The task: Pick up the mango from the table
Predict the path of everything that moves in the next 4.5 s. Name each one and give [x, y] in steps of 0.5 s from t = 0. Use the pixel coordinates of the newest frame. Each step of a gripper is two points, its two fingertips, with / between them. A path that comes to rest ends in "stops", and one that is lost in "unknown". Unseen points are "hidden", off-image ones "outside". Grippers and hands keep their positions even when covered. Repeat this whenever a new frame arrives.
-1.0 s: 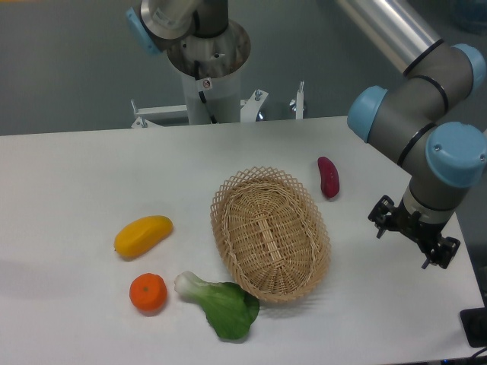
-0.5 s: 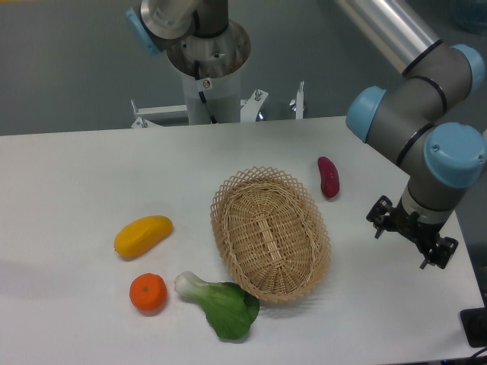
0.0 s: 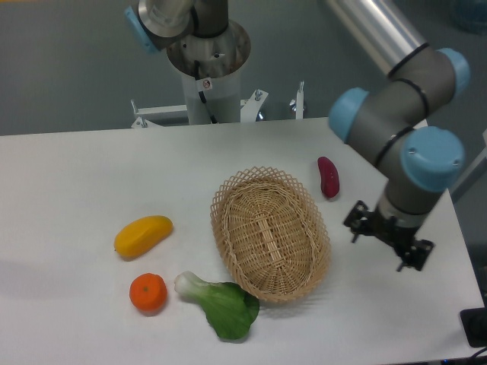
yellow mango: [143, 236] [143, 236] [143, 236] [143, 236] [143, 236] [143, 236] [153, 236] [210, 244] [297, 253] [356, 249]
gripper: [404, 266]/[361, 241] [305, 259]/[269, 230] [205, 262]/[180, 229] [162, 242]/[141, 211] [157, 246]/[135, 216] [149, 241]/[137, 226] [157, 238]/[148, 228] [215, 243]/[202, 235] [302, 253]/[287, 245] [368, 251]/[352, 242]

